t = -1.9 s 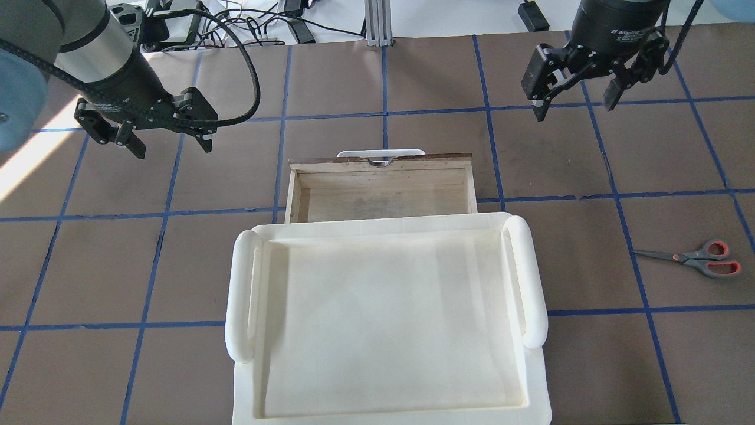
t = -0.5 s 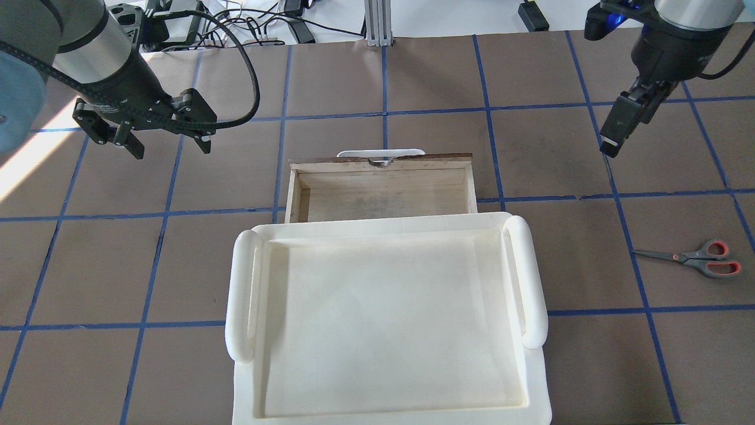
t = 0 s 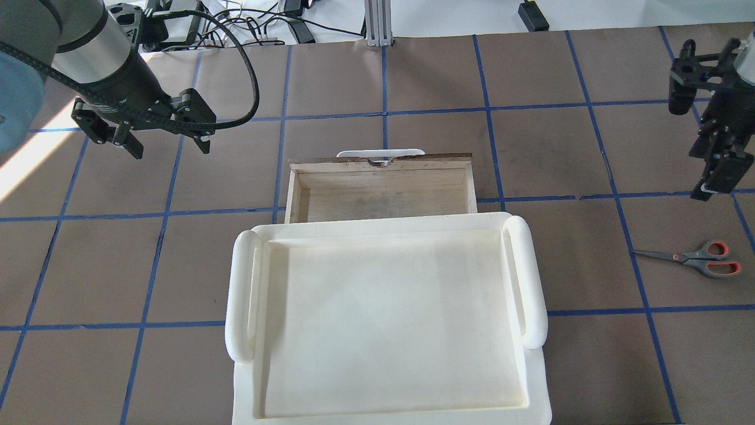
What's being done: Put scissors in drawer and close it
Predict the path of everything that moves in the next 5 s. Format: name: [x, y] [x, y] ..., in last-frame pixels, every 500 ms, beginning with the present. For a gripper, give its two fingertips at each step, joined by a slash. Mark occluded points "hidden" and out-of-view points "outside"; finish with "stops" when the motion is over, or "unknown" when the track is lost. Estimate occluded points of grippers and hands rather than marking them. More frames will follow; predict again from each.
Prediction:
grey and orange scissors: [691, 257] [691, 257] [691, 257] [691, 257] [691, 257] [691, 257] [691, 257] [692, 258] [693, 258] [705, 242] [705, 200]
robot's right gripper: [697, 197]/[697, 158] [722, 241]/[710, 197] [707, 265]/[694, 222] [706, 271]/[692, 230] [707, 282]/[691, 242] [700, 283]/[685, 244] [698, 274]/[685, 241] [694, 270]/[686, 248] [694, 267]/[688, 252] [705, 254]/[700, 239] [727, 201]/[722, 186]

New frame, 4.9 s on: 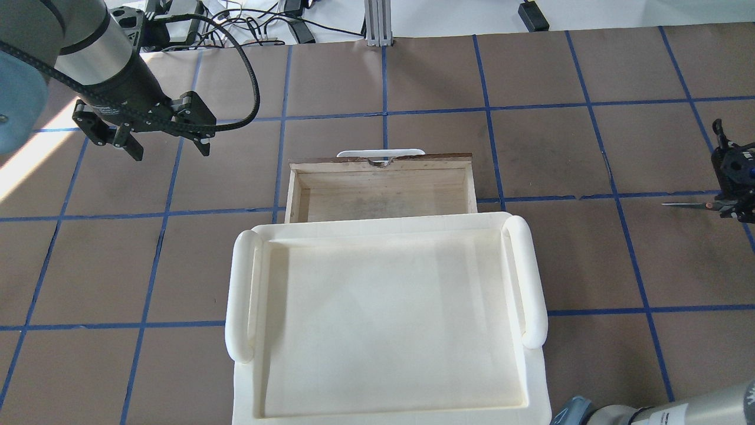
grey and orange scissors: [725, 207] [631, 175] [537, 143] [444, 131] [385, 163] [376, 182] [378, 191] [379, 195] [380, 198] [380, 203] [380, 205]
robot's right gripper: [726, 216]/[721, 201] [702, 144]/[698, 128] [594, 110]/[593, 93] [436, 143]/[438, 126] [381, 172]/[384, 155] [372, 196]/[374, 180] [377, 202]/[378, 187] [379, 207]/[380, 191] [379, 210]/[380, 194] [381, 215]/[382, 200] [380, 218]/[381, 203]

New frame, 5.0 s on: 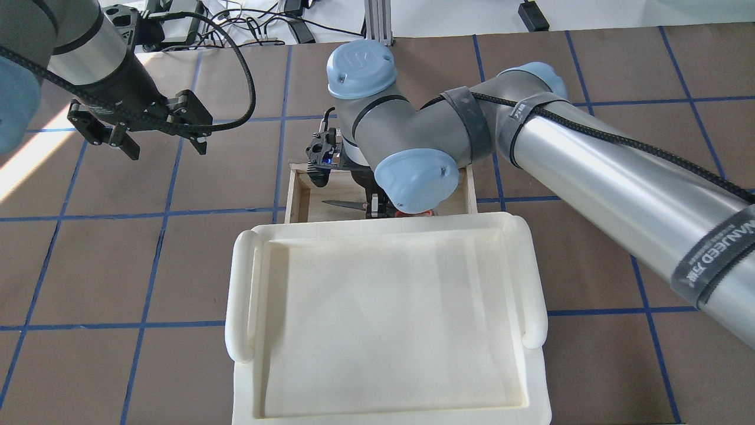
robot's left gripper: [140, 154]/[202, 149] [140, 154]/[202, 149] [139, 153]/[201, 148] [139, 154]/[201, 148] [139, 153]/[201, 148] [140, 154]/[202, 148] [139, 153]/[201, 148] [138, 152]/[200, 147] [138, 150]/[200, 145] [145, 142]/[205, 137] [156, 113]/[214, 108]
robot's right gripper: [380, 218]/[381, 203] [380, 220]/[381, 206] [380, 222]/[381, 207] [379, 226]/[381, 201] [371, 225]/[375, 181] [393, 201]/[399, 156] [478, 159]/[499, 115] [507, 138]/[558, 111] [513, 118]/[576, 107] [519, 116]/[584, 110] [518, 116]/[583, 110]

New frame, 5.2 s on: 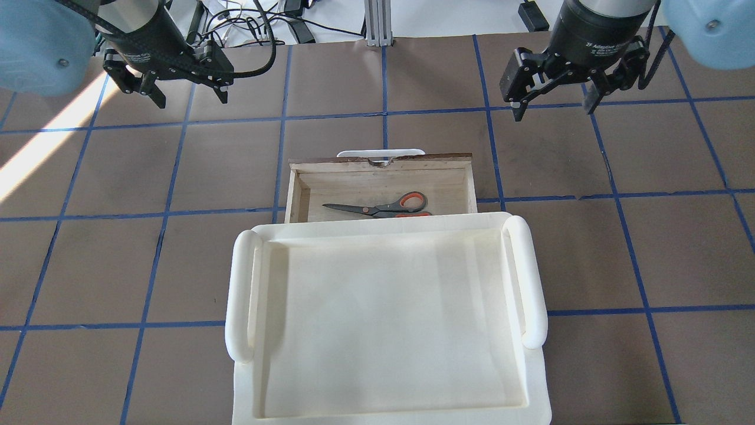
grey and orange scissors: [380, 209] [380, 209] [380, 209] [380, 209] [380, 211] [379, 217] [379, 221] [379, 227] hidden hidden hidden
wooden drawer with white handle: [381, 196] [381, 196] [381, 196] [381, 196] [381, 198] [381, 205] [380, 210] [380, 217] [378, 229] [377, 241] [378, 253]
robot's left gripper: [168, 104]/[225, 99] [241, 105]/[291, 100] [298, 127]/[343, 124] [325, 151]/[368, 147] [331, 165]/[374, 159] [329, 168]/[374, 162] [327, 172]/[372, 165] [326, 180]/[372, 172] [320, 189]/[367, 181] [316, 201]/[364, 194] [312, 213]/[360, 206]

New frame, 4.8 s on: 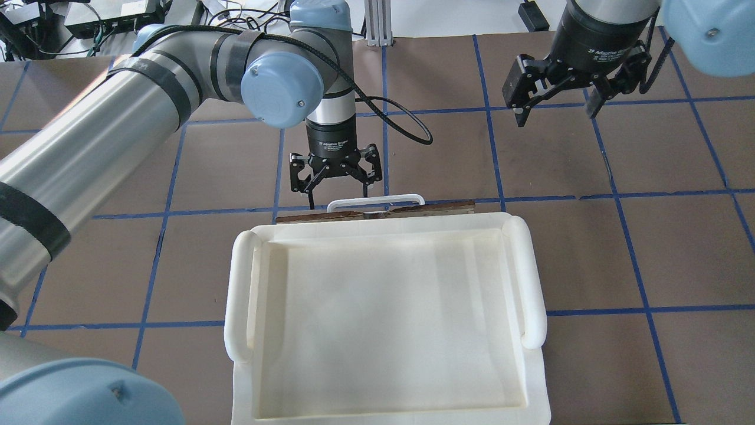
wooden drawer with white handle: [377, 247] [378, 259] [379, 270] [380, 275] [380, 276] hidden hidden hidden hidden hidden hidden
robot's left gripper: [314, 206]/[362, 200] [311, 219]/[360, 212] [310, 229]/[360, 223] [310, 233]/[360, 227] [312, 234]/[361, 229] [311, 236]/[361, 232] [310, 217]/[359, 211] [307, 155]/[354, 145] [272, 104]/[321, 91] [194, 86]/[247, 73] [146, 98]/[205, 89]
robot's right gripper: [521, 122]/[585, 114] [525, 122]/[592, 115] [524, 119]/[592, 116] [540, 126]/[612, 124] [559, 135]/[635, 132] [564, 141]/[639, 137] [555, 134]/[626, 130] [552, 120]/[623, 116] [548, 114]/[619, 110] stops

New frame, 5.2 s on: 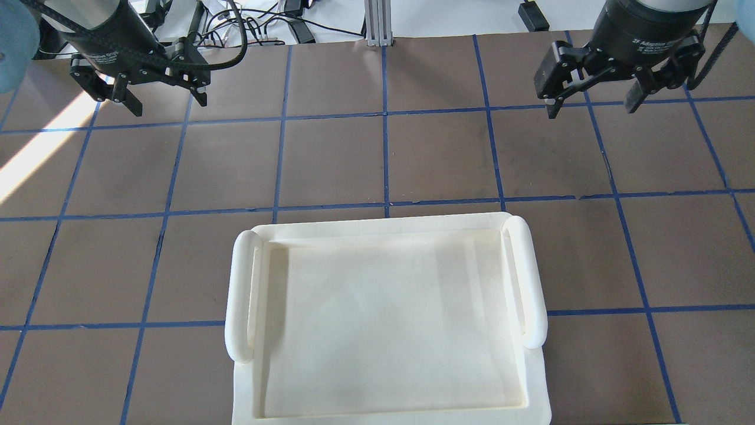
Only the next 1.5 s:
robot's left gripper: [143, 110]/[203, 101] [144, 139]/[204, 130] stops

